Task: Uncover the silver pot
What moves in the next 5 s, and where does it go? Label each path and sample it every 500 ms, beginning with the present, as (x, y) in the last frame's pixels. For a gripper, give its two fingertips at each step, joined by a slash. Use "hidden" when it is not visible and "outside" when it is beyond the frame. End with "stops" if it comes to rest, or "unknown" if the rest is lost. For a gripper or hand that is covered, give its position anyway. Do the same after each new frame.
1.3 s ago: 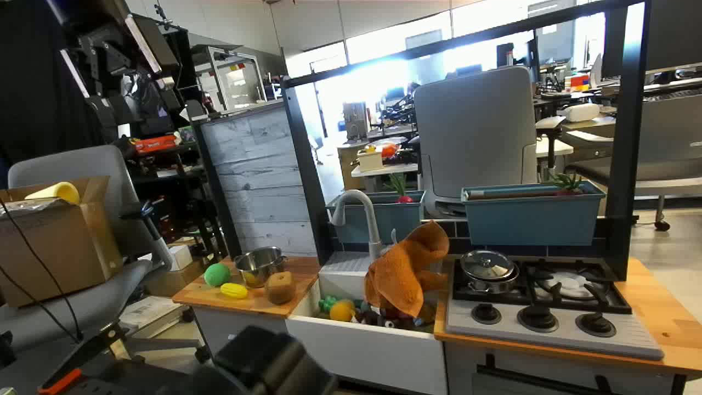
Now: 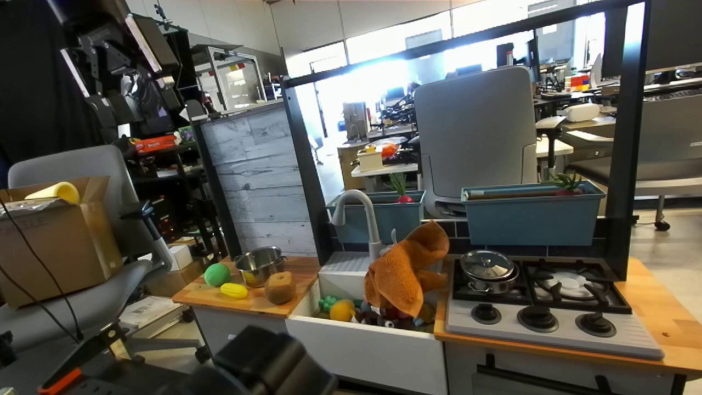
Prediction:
gripper: (173, 108)/(132, 121) (231, 118)/(195, 127) (319, 158)/(289, 158) (376, 196)/(353, 185) (419, 228)/(402, 210) (452, 249)/(444, 226) (466, 266)/(468, 242) (477, 279)/(490, 256) (477, 280)/(490, 257) (469, 269)/(483, 244) (469, 278)/(486, 261)

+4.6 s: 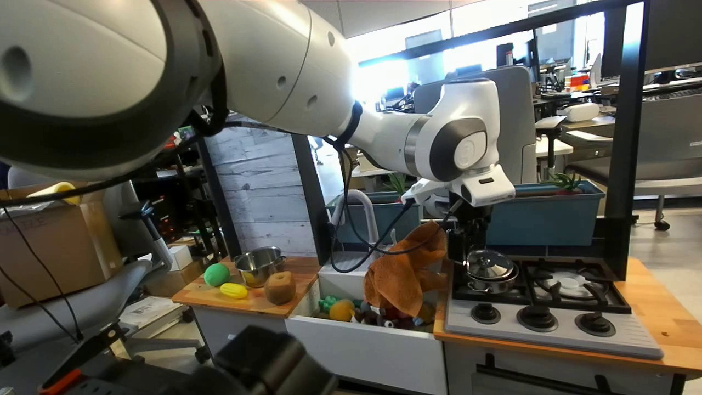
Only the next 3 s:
silver pot lid: (487, 264) (492, 266) (493, 267) (468, 267) (440, 277) (433, 288) (437, 295)
small silver pot: (489, 273) (489, 273) (489, 273) (489, 273) (482, 263) (481, 257) (487, 258)
gripper: (465, 270)/(480, 245) (472, 279)/(489, 264) (476, 276)/(494, 262) (458, 271)/(471, 257) (426, 287)/(432, 274) (430, 302)/(433, 287) (431, 308)/(433, 288)

